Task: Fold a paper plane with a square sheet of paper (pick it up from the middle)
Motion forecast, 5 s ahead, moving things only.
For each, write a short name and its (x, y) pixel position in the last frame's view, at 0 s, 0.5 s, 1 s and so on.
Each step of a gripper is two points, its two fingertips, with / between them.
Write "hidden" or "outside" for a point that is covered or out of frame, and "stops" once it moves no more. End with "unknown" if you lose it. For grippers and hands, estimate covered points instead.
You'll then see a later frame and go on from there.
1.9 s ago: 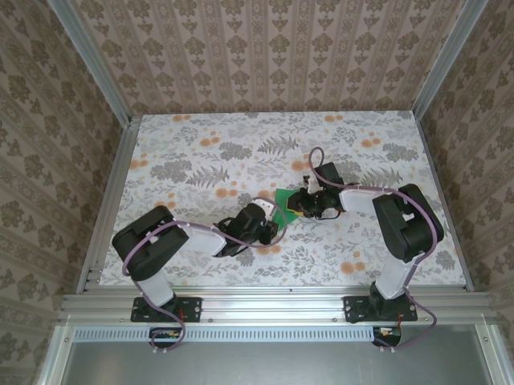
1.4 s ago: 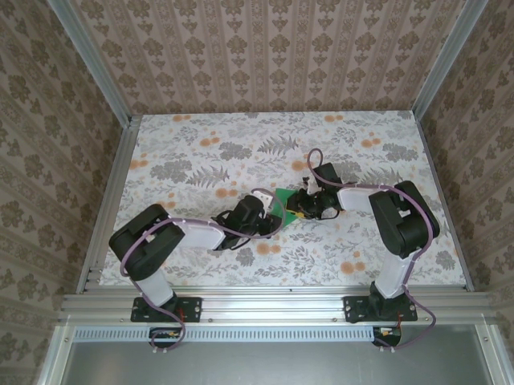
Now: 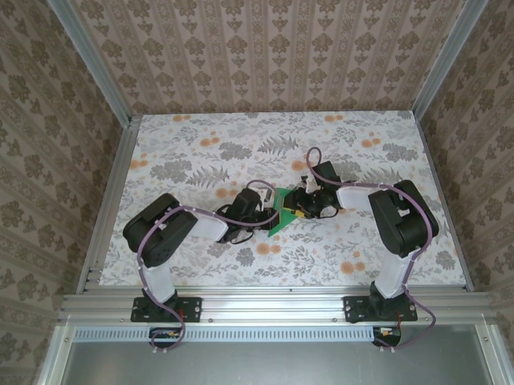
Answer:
robot's left gripper: (277, 217)/(279, 217) (277, 216)/(280, 216) (274, 217)/(278, 216) (266, 215)/(269, 215) (272, 214)/(275, 214) (276, 217)/(277, 217) (275, 220)/(277, 220) (273, 222)/(274, 222) (273, 223)/(274, 222) (274, 217)/(276, 217) (274, 222)/(276, 222)

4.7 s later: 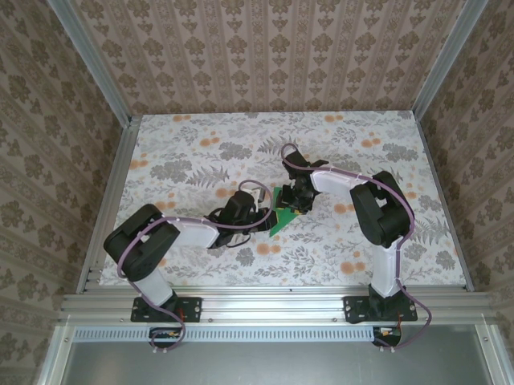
robot's left gripper: (275, 217)/(277, 217) (274, 223)/(276, 222) (274, 224)/(275, 224) (274, 224)/(275, 224) (273, 224)/(274, 224) (274, 227)/(275, 227) (268, 233)/(269, 233) (269, 224)/(274, 224) (269, 219)/(275, 218) (272, 218)/(274, 218) (273, 216)/(273, 215)

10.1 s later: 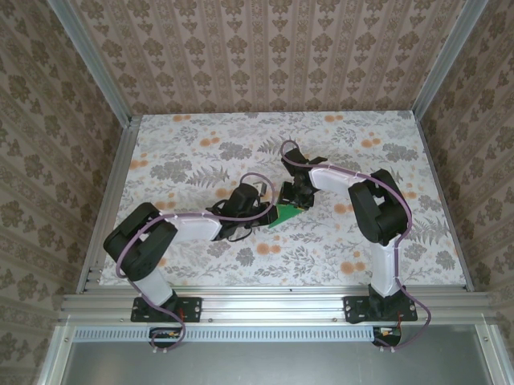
robot's left gripper: (274, 213)/(276, 212) (273, 213)/(275, 213) (278, 211)/(279, 211) (277, 214)/(279, 214) (277, 217)/(278, 217) (277, 218)/(278, 218) (278, 217)/(278, 217) (278, 218)/(278, 218) (278, 218)/(278, 218) (278, 218)/(278, 218) (271, 224)/(271, 224)
robot's right gripper: (286, 207)/(299, 210) (287, 207)/(299, 209) (287, 207)/(299, 210) (287, 207)/(299, 210) (287, 207)/(299, 210) (285, 200)/(299, 204) (284, 202)/(287, 203) (281, 210)/(282, 210) (280, 206)/(282, 206) (283, 194)/(284, 195) (286, 189)/(288, 191)

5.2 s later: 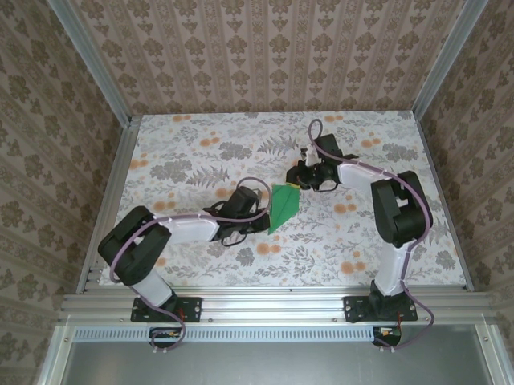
robot's left gripper: (267, 222)/(268, 222) (267, 215)/(269, 215) (267, 217)/(269, 217) (275, 218)/(275, 218) (269, 221)/(270, 221) (266, 224)/(267, 224) (276, 215)/(277, 215) (273, 221)/(273, 220) (267, 223)/(267, 223) (262, 228)/(263, 228) (270, 223)/(270, 223)
robot's right gripper: (285, 182)/(287, 183) (272, 203)/(275, 204) stops

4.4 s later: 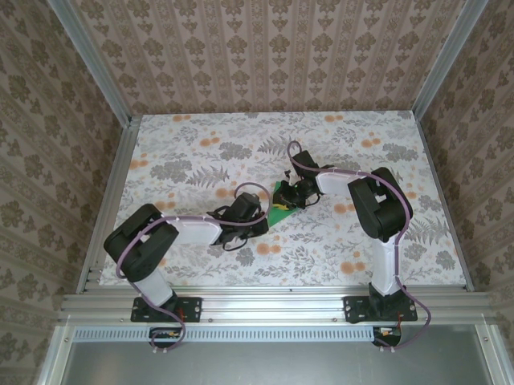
robot's right gripper: (274, 205)/(277, 206) (274, 205)/(277, 206) (274, 205)/(277, 206) (274, 205)/(277, 206) (274, 205)/(277, 206) (273, 204)/(277, 206) (274, 211)/(276, 212) (270, 217)/(271, 217) (272, 216)/(272, 216) (276, 207)/(276, 207) (280, 197)/(280, 197)

